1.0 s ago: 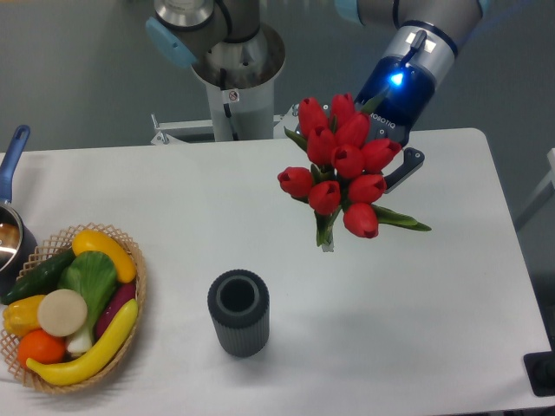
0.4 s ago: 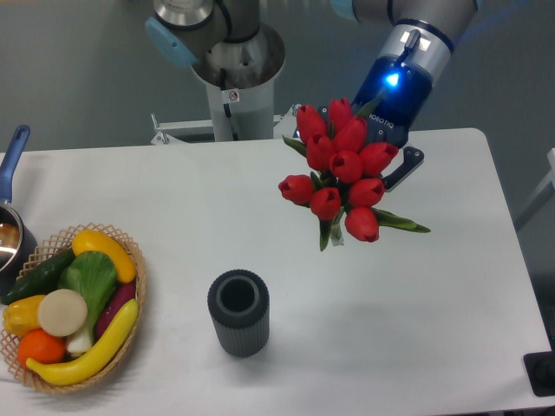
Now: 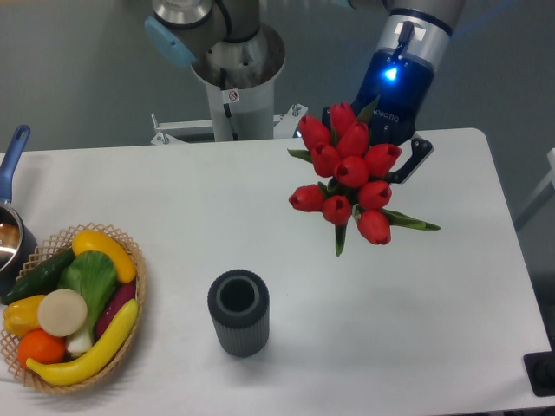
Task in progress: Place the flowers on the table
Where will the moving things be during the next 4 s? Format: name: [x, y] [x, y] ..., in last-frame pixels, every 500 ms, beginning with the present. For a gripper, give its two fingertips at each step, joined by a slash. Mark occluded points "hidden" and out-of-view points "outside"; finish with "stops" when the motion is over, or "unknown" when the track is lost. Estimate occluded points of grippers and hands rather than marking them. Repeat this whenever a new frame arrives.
red tulip bouquet: [353, 178] [345, 203] [353, 233] [358, 252] [350, 266] [336, 275] stops
gripper: [365, 207]/[331, 193] [367, 218]/[336, 207] [380, 229]/[353, 219] [392, 245]/[368, 233] [373, 258]/[353, 245] [366, 265]/[347, 251] [377, 264]/[336, 238] [415, 200]/[364, 177] [444, 151]/[402, 122]

